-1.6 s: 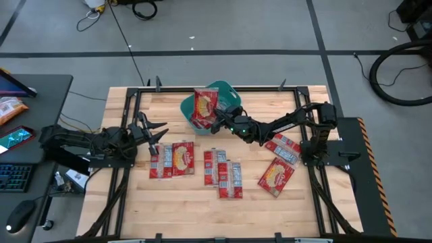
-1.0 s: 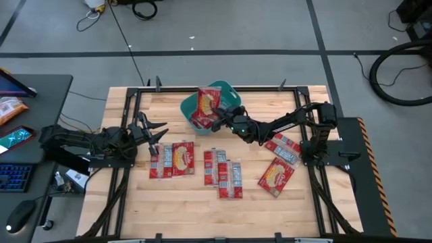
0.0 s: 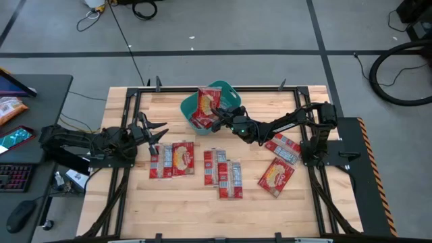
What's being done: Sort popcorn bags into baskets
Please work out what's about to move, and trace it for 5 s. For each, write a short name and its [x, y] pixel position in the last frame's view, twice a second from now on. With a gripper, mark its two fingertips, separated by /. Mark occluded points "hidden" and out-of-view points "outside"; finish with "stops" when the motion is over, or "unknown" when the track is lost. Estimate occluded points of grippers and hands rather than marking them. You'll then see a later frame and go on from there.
red popcorn bag: [284, 148] [284, 148] [284, 148] [284, 148] [284, 148] [282, 149] [275, 150] [269, 151] [260, 151] [250, 149] [244, 148]
red popcorn bag: [276, 177] [276, 177] [276, 177] [276, 177] [276, 177] [276, 178] [275, 180] [274, 183] stops
robot's right gripper: [216, 107]/[217, 107] [217, 107]/[217, 107] [214, 108]/[218, 106] [205, 138]/[206, 134] [218, 166]/[219, 162] [257, 162]/[260, 158] [284, 142]/[288, 139] [276, 146]/[279, 143] [236, 146]/[238, 143] [244, 148]/[245, 144] [239, 150]/[241, 142]

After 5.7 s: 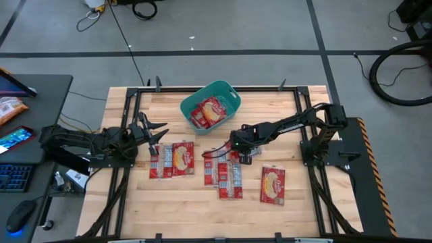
red popcorn bag: [244, 148] [242, 143] [235, 130] [223, 113] [209, 106] [206, 107] [207, 111] [209, 115] stops
red popcorn bag: [230, 180] [230, 180] [230, 180] [230, 180] [230, 180] [230, 180] [230, 180] [230, 180] [230, 180] [230, 180] [234, 156]
robot's right gripper: [241, 148]/[241, 146] [238, 143]/[238, 142] [231, 128]/[231, 128] [220, 115]/[220, 114] [205, 104]/[205, 104] [206, 105]/[206, 103] [202, 120]/[202, 115] [209, 164]/[209, 158] [220, 173]/[221, 166] [231, 180]/[232, 172] [236, 155]/[236, 148]

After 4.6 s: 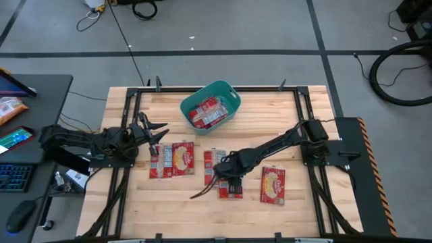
red popcorn bag: [230, 180] [234, 152] [234, 151] [234, 151] [234, 151] [233, 153] [232, 156] [232, 155] [232, 150] [228, 128] [224, 103]
robot's left gripper: [168, 124]/[169, 129] [168, 124]/[170, 129] [168, 124]/[170, 129] [168, 124]/[170, 129] [168, 124]/[170, 129] [168, 124]/[170, 129] [168, 124]/[170, 129] [172, 135]/[173, 141] [177, 138]/[177, 144] [176, 135]/[177, 141] [176, 135]/[177, 141]
robot's right gripper: [232, 180]/[232, 173] [236, 152]/[236, 145] [231, 161]/[231, 153] [231, 169]/[230, 158] [233, 168]/[232, 161] [231, 163]/[231, 163] [230, 156]/[230, 155] [231, 148]/[231, 148] [233, 139]/[233, 139] [227, 113]/[227, 113] [219, 91]/[219, 91]

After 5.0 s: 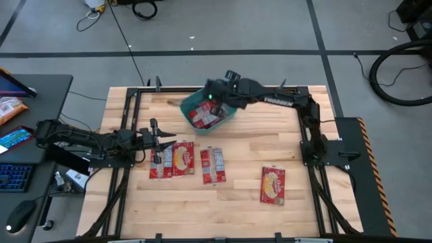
red popcorn bag: [273, 185] [273, 185] [273, 185] [273, 185] [273, 185] [272, 186] [260, 177] [245, 163] [236, 158] stops
red popcorn bag: [224, 103] [219, 104] stops
robot's right gripper: [219, 91]/[219, 91] [197, 100]/[198, 98] [200, 120]/[201, 117] [204, 146]/[204, 143] [244, 163]/[244, 159] [274, 179]/[275, 176] [260, 172]/[261, 170] [224, 156]/[224, 154] [223, 157]/[224, 153] [234, 161]/[238, 153] [245, 172]/[244, 164]

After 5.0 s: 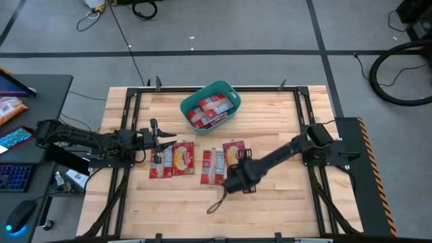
red popcorn bag: [236, 158] [236, 158] [236, 157] [233, 154] [229, 153] [232, 151] [238, 132] [239, 109] [236, 107] [228, 110] [226, 111]
robot's right gripper: [245, 172]/[244, 164] [246, 173]/[245, 165] [245, 172]/[245, 171] [240, 163]/[240, 163] [237, 155]/[237, 155] [235, 147]/[235, 147] [239, 127]/[239, 127] [243, 105]/[243, 105] [236, 105]/[236, 105] [224, 115]/[224, 115] [220, 114]/[221, 113]

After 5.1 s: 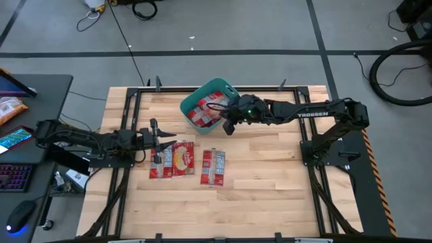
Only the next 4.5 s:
red popcorn bag: [225, 111] [219, 113] [217, 115] [218, 115] [212, 112] [210, 110] [211, 111] stops
robot's right gripper: [220, 114]/[220, 113] [210, 112]/[211, 111] [214, 122]/[214, 121] [229, 128]/[230, 124] [224, 121]/[225, 118] [216, 107]/[218, 104] [229, 121]/[231, 117] [232, 127]/[233, 124] stops

